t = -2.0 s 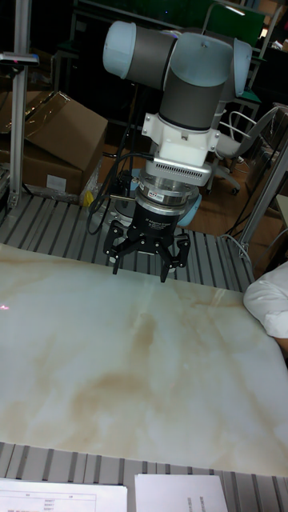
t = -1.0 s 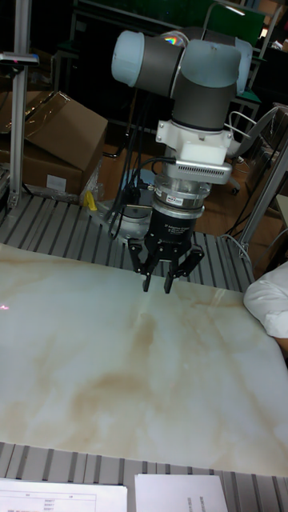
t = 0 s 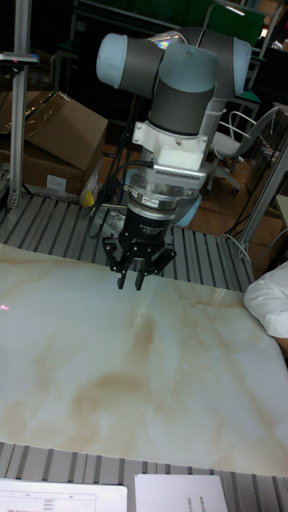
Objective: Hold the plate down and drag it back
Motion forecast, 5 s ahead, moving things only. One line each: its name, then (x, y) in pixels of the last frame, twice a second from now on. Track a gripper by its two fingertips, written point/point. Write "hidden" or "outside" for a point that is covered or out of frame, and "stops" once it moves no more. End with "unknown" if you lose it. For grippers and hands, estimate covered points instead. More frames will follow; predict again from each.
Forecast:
black two-finger gripper: (120, 288)/(138, 290) (97, 295)/(115, 296) (68, 308)/(87, 308) (43, 321)/(63, 321) (22, 334)/(43, 335) (4, 347)/(17, 348) (0, 357)/(8, 358) (0, 368)/(1, 370) outside outside outside

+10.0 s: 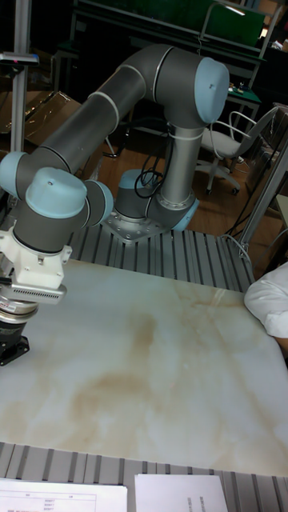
small round metal plate: hidden hidden hidden (4, 377) (15, 376) (26, 376) (35, 375) (44, 373) (56, 369) (69, 365) (84, 363)
black two-finger gripper: outside outside (4, 377)/(5, 377) (22, 374)/(27, 374) (33, 373)/(38, 373) (44, 373)/(49, 372) (52, 372)/(57, 372) (60, 370)/(65, 370) (72, 366)/(77, 366) (85, 363)/(90, 362) (99, 359)/(103, 359)

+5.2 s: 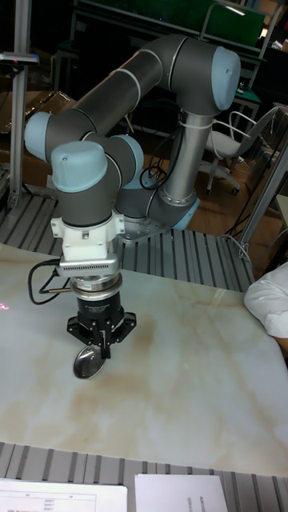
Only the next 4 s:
small round metal plate: (90, 362) (102, 360) (119, 358) (130, 356) (138, 354) (145, 352) (146, 353) (146, 355) (147, 355)
black two-finger gripper: (104, 358)/(108, 358) (117, 357)/(122, 356) (133, 355)/(138, 355) (145, 354)/(149, 354) (153, 354)/(158, 354) (160, 353)/(165, 353) (149, 345)/(153, 345) (138, 337)/(141, 337) (129, 331)/(132, 331)

